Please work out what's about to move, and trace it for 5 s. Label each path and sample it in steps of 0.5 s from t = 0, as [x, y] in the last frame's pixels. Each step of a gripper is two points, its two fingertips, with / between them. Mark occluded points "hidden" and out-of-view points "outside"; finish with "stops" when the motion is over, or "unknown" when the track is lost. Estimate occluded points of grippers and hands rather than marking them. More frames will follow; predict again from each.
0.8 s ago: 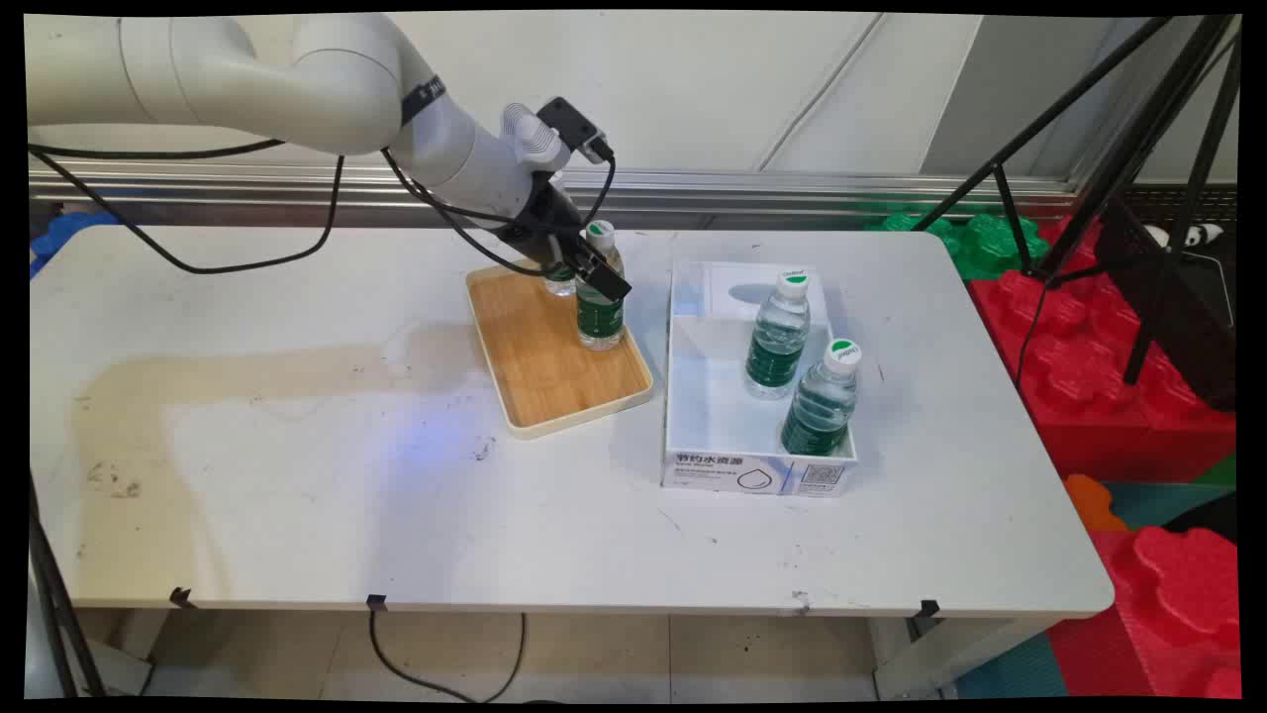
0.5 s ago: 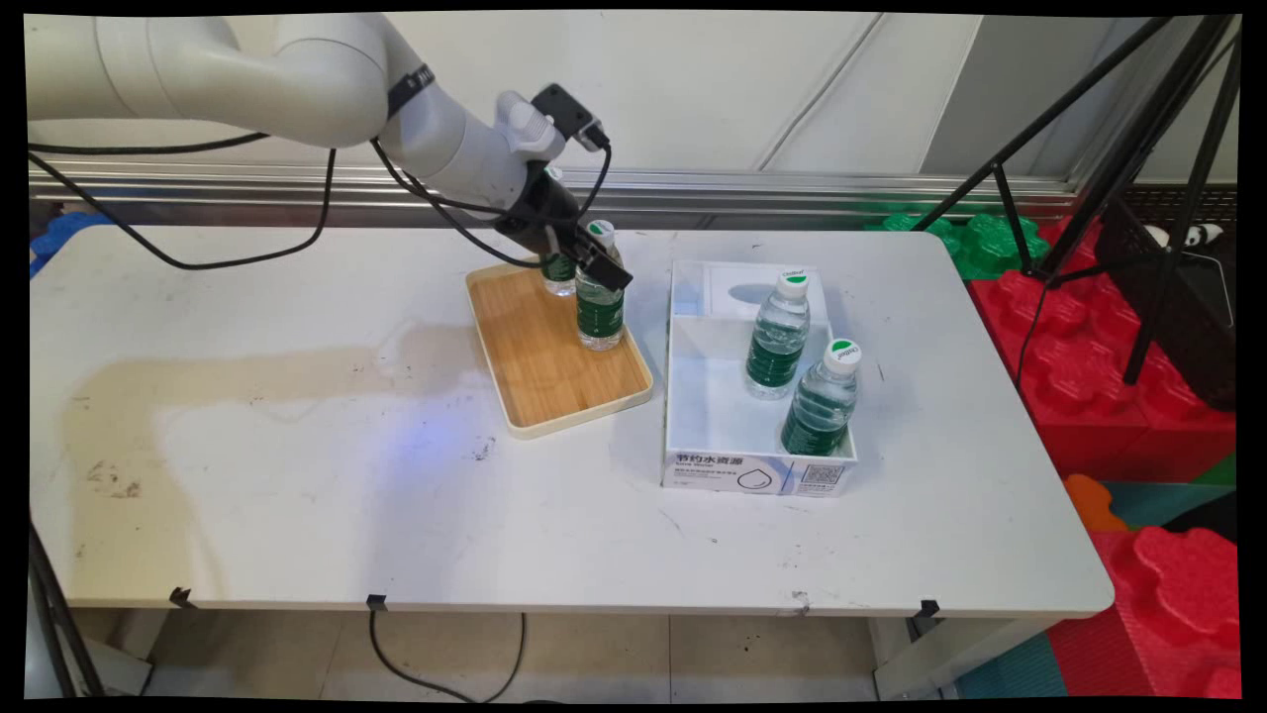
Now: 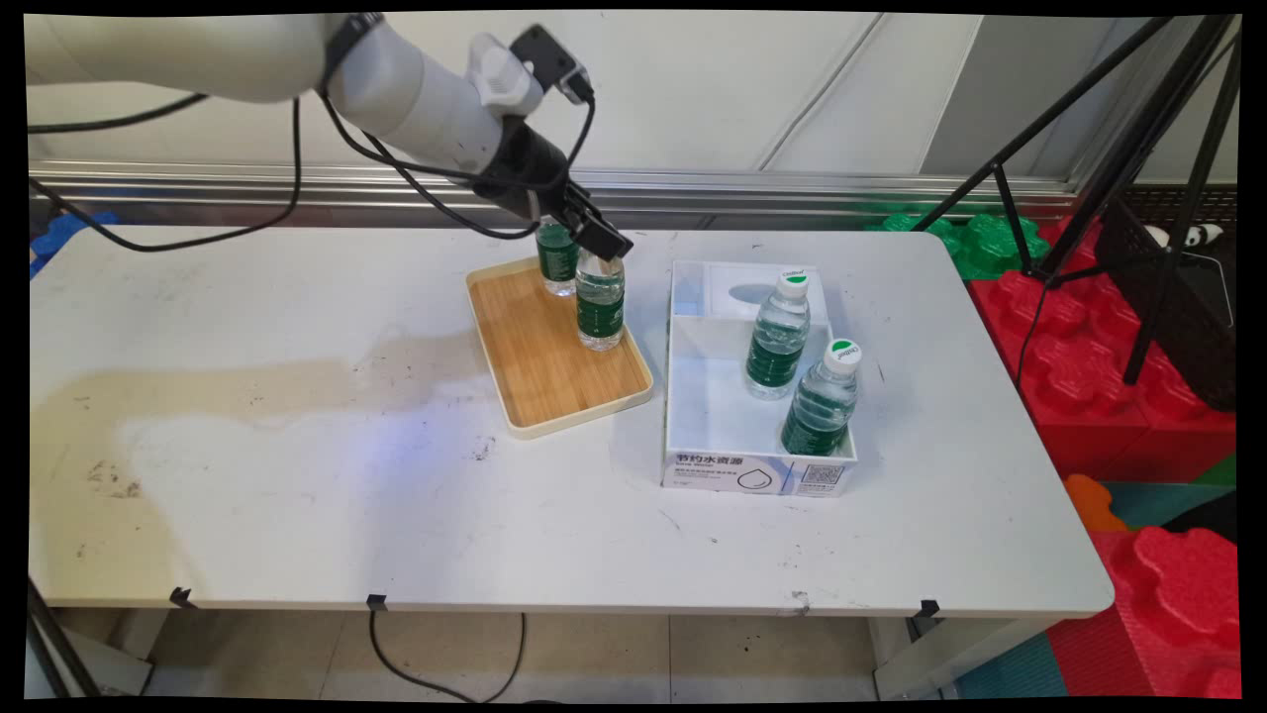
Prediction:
water bottle with green label: [778, 337] [778, 337] [778, 337] [778, 337] [778, 337] [778, 337] [780, 335] [771, 295] [747, 253] [692, 240] [611, 244]
robot gripper: [622, 252]/[612, 222] [669, 272]/[661, 241] [716, 292]/[709, 260] [759, 317]/[751, 282] [802, 341]/[794, 304] [817, 352]/[807, 314] [814, 344]/[806, 317] [806, 303]/[799, 277] [779, 259]/[774, 234] [720, 244]/[717, 219] [634, 248]/[633, 221]

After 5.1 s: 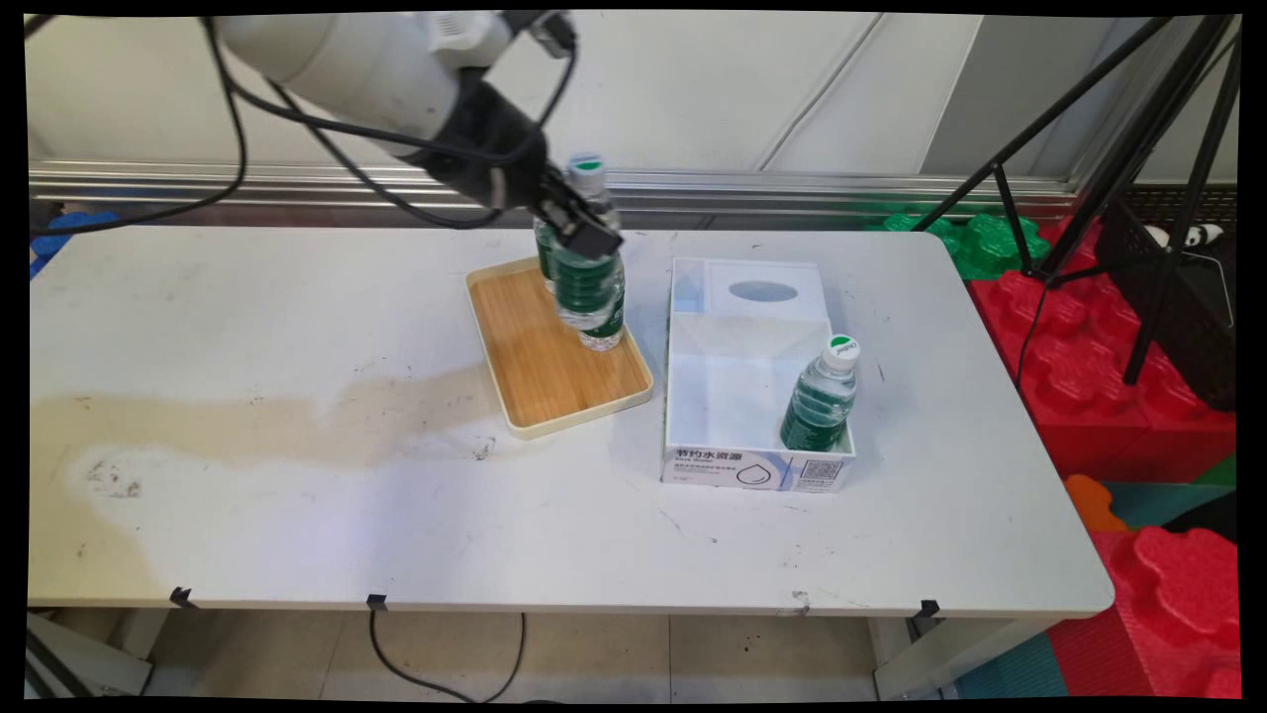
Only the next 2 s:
water bottle with green label: [586, 246] [526, 232] [515, 236] [525, 258] [529, 275]
robot gripper: [608, 250]/[608, 222] [548, 236]/[548, 210] [535, 236]/[536, 212] [545, 258]/[545, 234] [548, 277]/[548, 254]

